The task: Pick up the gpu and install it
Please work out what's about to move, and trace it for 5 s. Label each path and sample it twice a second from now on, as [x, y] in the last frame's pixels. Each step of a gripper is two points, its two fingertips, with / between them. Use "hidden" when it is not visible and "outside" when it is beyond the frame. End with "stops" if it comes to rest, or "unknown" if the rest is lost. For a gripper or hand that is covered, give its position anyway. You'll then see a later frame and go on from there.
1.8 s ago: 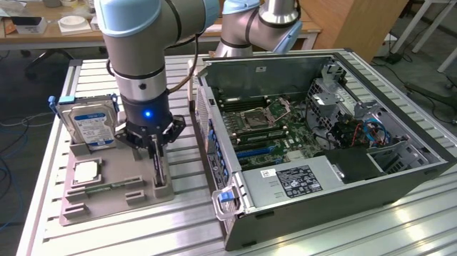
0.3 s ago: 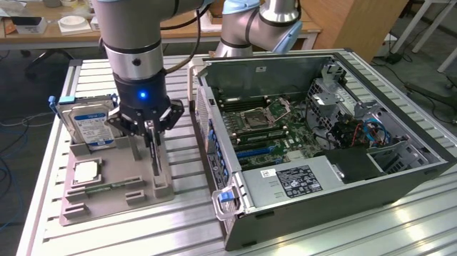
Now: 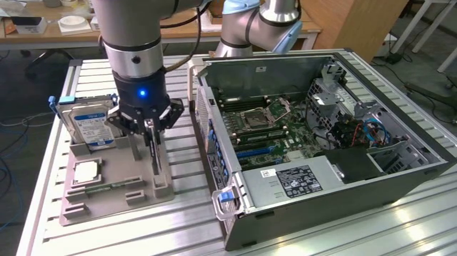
graphics card: [154, 149] [153, 145] [152, 141] [151, 137] [150, 132] [150, 127] [149, 122] [148, 117] [147, 110] [146, 103] [145, 97]
gripper: [157, 143]/[149, 145] [157, 140]/[148, 142] [156, 137]/[147, 138] [155, 132]/[146, 133] [154, 128]/[145, 129] [154, 124]/[145, 125] [153, 118]/[143, 120] [152, 112]/[142, 113] [150, 103]/[140, 104] [149, 94]/[138, 95] [147, 87]/[137, 89]

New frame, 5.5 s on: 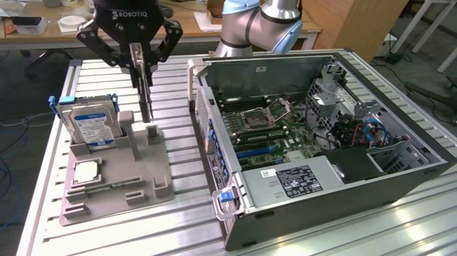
graphics card: [144, 90] [144, 89] [144, 89] [144, 89] [146, 89] [155, 89] [163, 88] [173, 87] [182, 87] [190, 86] [198, 85]
gripper: [149, 87]/[138, 88] [149, 87]/[139, 88] [150, 88]/[139, 88] [151, 89]/[140, 89] [152, 89]/[141, 89] [158, 88]/[148, 88] [171, 87]/[161, 87] [180, 86]/[170, 86] [187, 86]/[177, 86] [194, 85]/[184, 85] [200, 84]/[190, 85]

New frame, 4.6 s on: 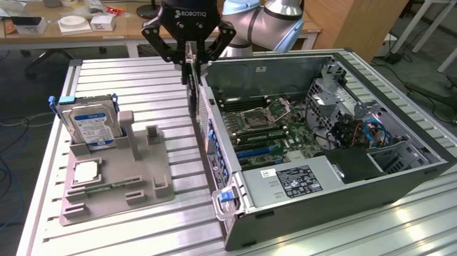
graphics card: [192, 86] [199, 85] [207, 84] [215, 84] [223, 83] [230, 83] [236, 82] [240, 82] [242, 82] stops
gripper: [195, 85]/[185, 85] [201, 84]/[192, 85] [208, 83]/[199, 84] [215, 83]/[206, 84] [222, 82]/[213, 83] [229, 81]/[221, 82] [236, 81]/[228, 82] [240, 80]/[231, 81] [243, 80]/[234, 81] stops

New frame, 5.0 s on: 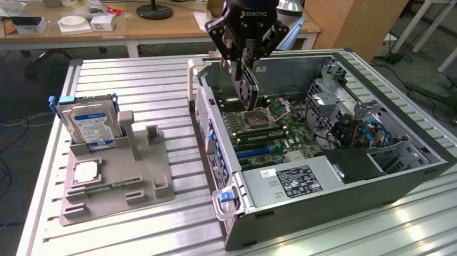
graphics card: [244, 81] [244, 81] [244, 81] [245, 81] [252, 81] [258, 80] [264, 80] [271, 79] [275, 79] [279, 78] [285, 78]
gripper: [244, 80]/[235, 81] [244, 80]/[235, 81] [244, 80]/[235, 81] [246, 80]/[238, 81] [251, 79]/[242, 80] [257, 79]/[249, 80] [263, 78]/[255, 79] [269, 78]/[261, 78] [273, 77]/[265, 78] [277, 77]/[269, 78] [284, 76]/[276, 77]

